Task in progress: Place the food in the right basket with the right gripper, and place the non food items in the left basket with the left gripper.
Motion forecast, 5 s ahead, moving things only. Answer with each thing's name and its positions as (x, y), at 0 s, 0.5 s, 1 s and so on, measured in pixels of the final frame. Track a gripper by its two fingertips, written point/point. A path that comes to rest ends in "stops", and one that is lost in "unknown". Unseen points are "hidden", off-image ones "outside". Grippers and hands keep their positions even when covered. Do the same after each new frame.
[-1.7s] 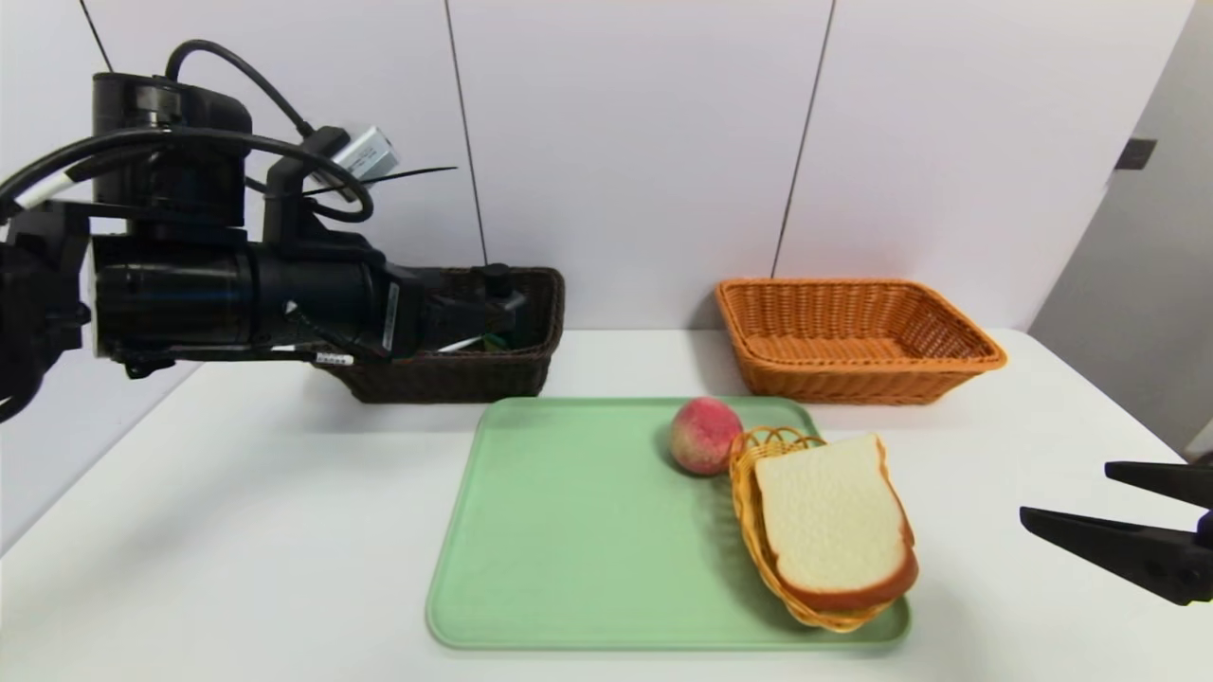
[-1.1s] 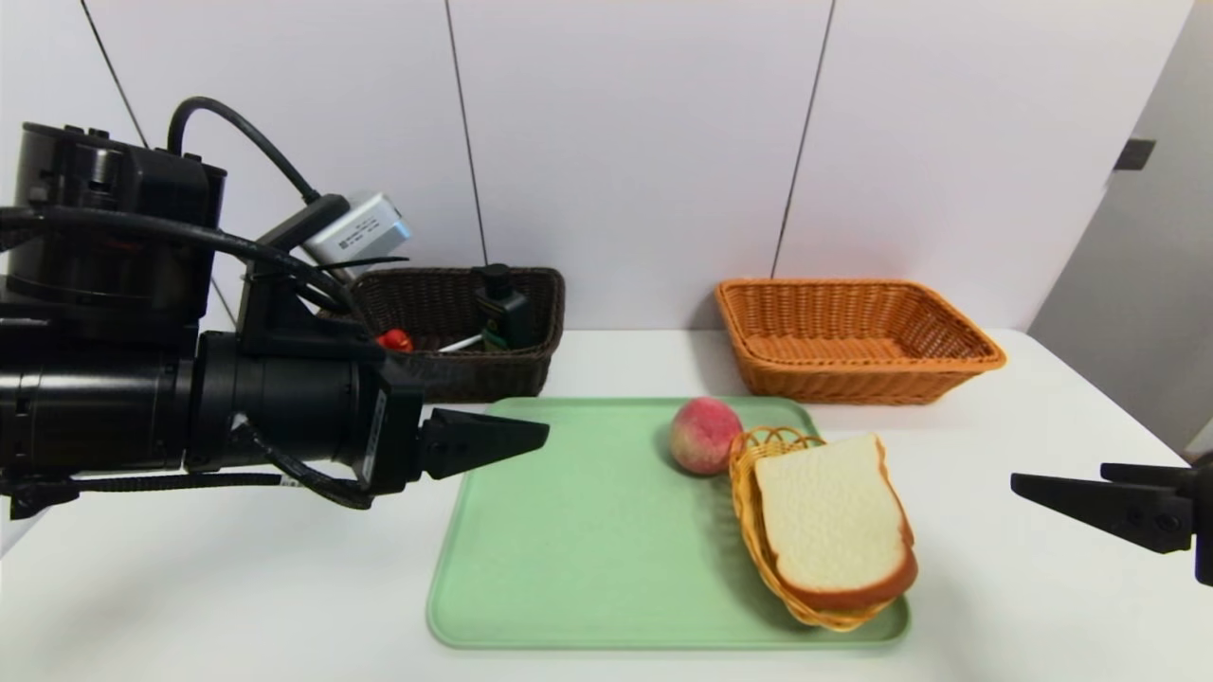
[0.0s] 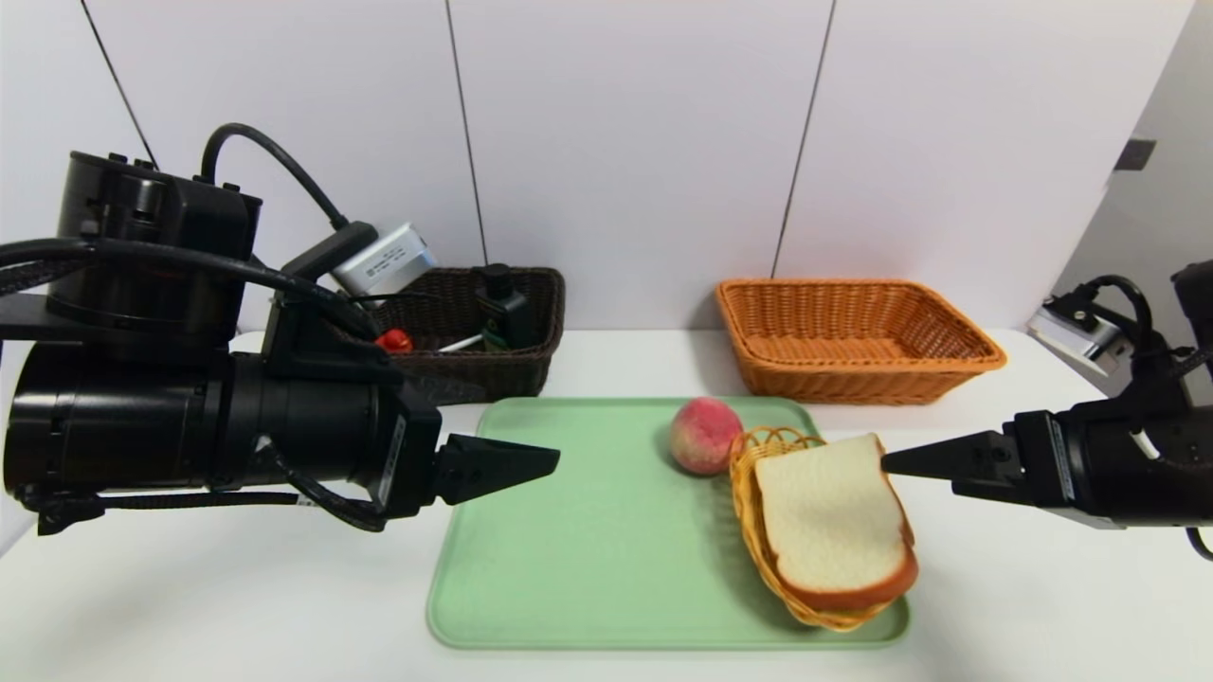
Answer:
slice of bread: (836, 523) (836, 523) (836, 523) (831, 521) (832, 518) (861, 467) (901, 398) (941, 329) (940, 272) (914, 247) (875, 259)
robot's right gripper: (901, 472)/(970, 492) (873, 479)/(942, 499) (840, 482)/(908, 500) (853, 496)/(884, 503) (868, 499)/(872, 500) (901, 456)/(905, 456) (962, 350)/(966, 352) (991, 316)/(996, 313) (991, 260)/(996, 256) (950, 228)/(954, 223) (881, 264)/(885, 260)

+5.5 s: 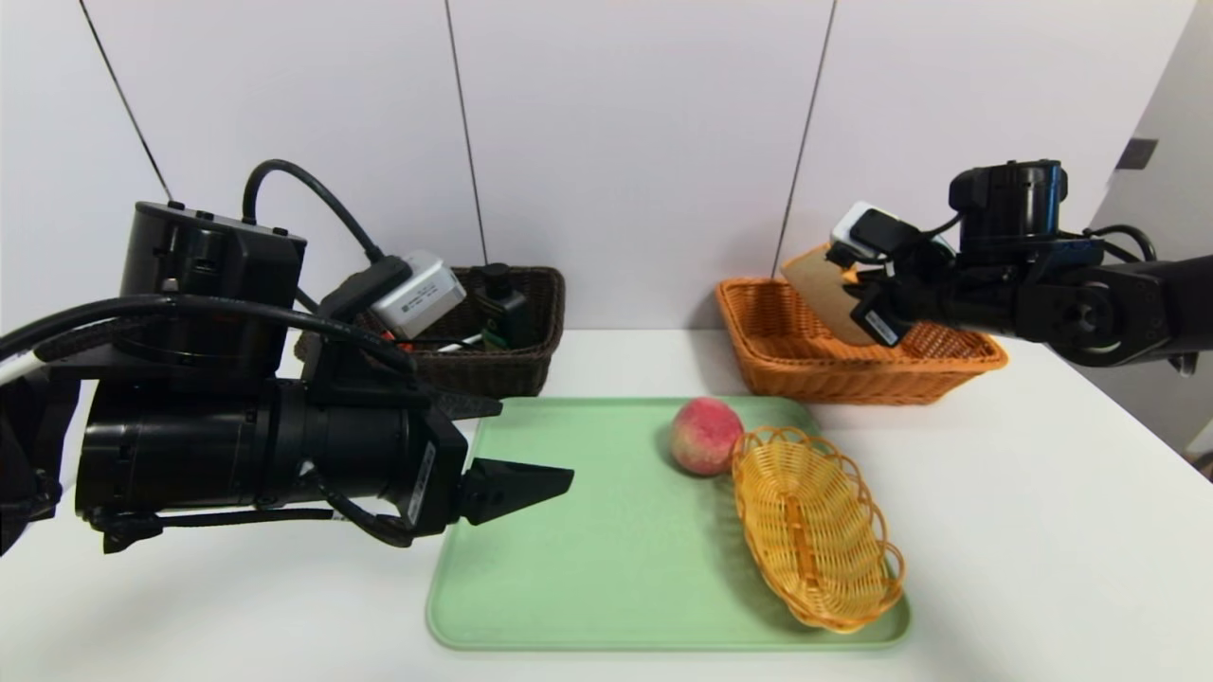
slice of bread: (843, 292) (840, 295) (814, 337) (806, 350) (806, 350) (806, 350) (806, 350) hidden hidden hidden hidden
robot's left gripper: (498, 412)/(567, 474) (497, 413)/(566, 475) (497, 411)/(566, 473) (494, 408)/(563, 471) (493, 403)/(562, 466) (493, 405)/(562, 468) (480, 411)/(551, 471) (477, 418)/(548, 479) (473, 422)/(544, 485) stops
robot's right gripper: (858, 287)/(862, 283) (858, 289)/(861, 285) (848, 307)/(880, 267) (863, 277)/(917, 221) (904, 232)/(994, 198) (890, 274)/(982, 278) (768, 333)/(852, 318) (700, 377)/(779, 354) (677, 407)/(752, 381) (676, 427)/(748, 396) (673, 445)/(743, 412)

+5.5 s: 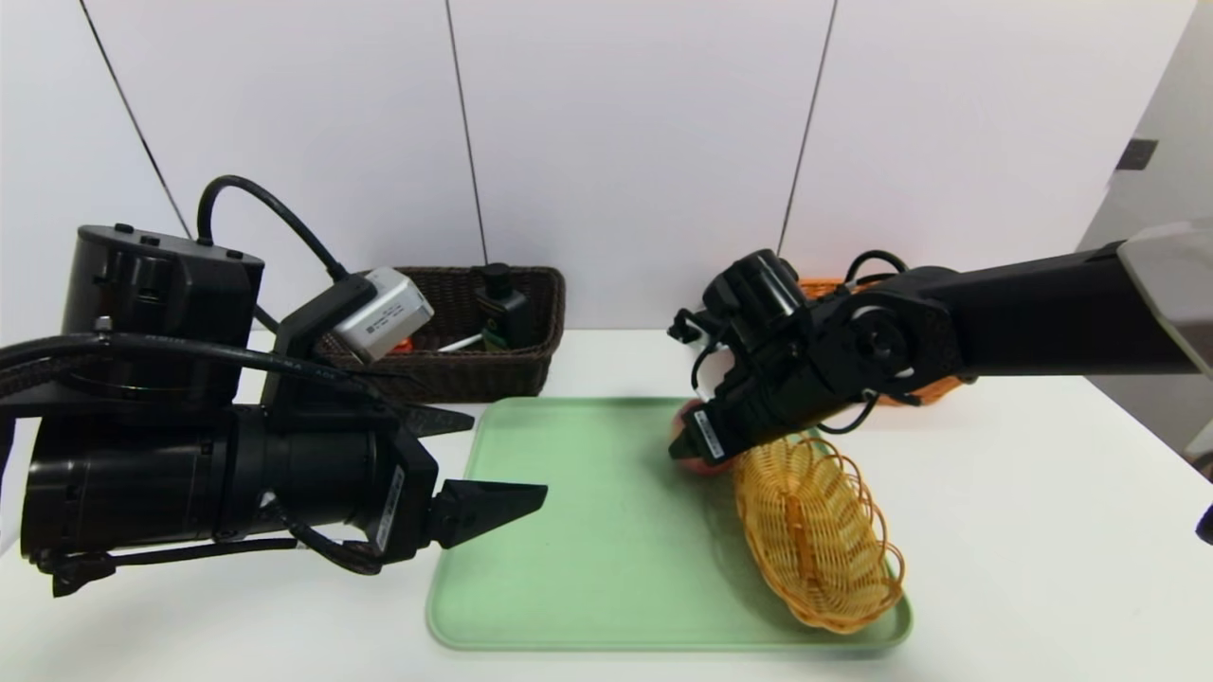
pink peach: (705, 436) (716, 379) (755, 305) (835, 216) (882, 271) (901, 316) (893, 329) (882, 330) stops
robot's left gripper: (469, 427)/(540, 490) (467, 425)/(538, 488) (466, 427)/(537, 491) (461, 426)/(532, 492) (460, 426)/(531, 492) (458, 426)/(529, 490) (458, 428)/(529, 492) (459, 424)/(530, 488) (444, 410)/(517, 468) (331, 361)/(426, 398) (175, 379)/(302, 409)
robot's right gripper: (683, 453)/(733, 428) (685, 421)/(732, 399) (727, 304)/(779, 284) (813, 224)/(871, 212) (863, 281)/(918, 275) (888, 325)/(940, 322) (877, 326)/(927, 323) (863, 323)/(928, 320) (872, 300)/(946, 297) (943, 305)/(1039, 297) (1155, 340)/outside

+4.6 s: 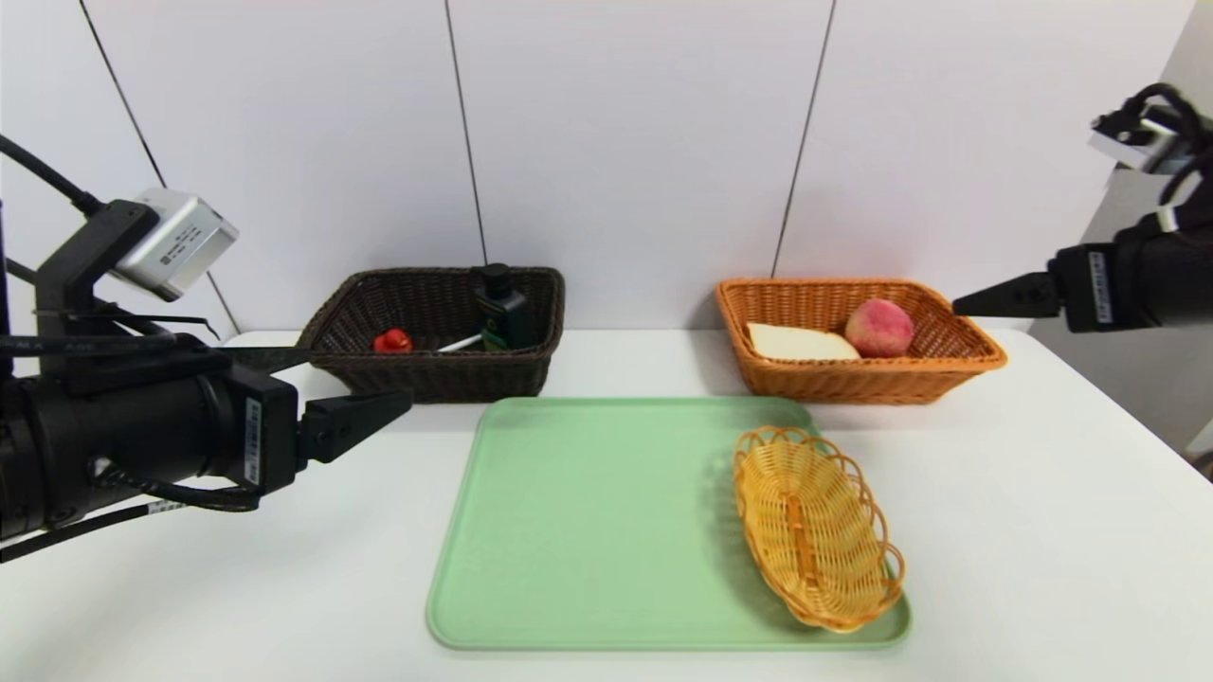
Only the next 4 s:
robot's left gripper: (301, 359)/(403, 393) (134, 393)/(267, 421) outside/(92, 552) outside/(45, 660) outside outside outside outside outside
robot's right gripper: (974, 311)/(1076, 301) (1206, 356)/outside outside outside outside outside outside outside outside

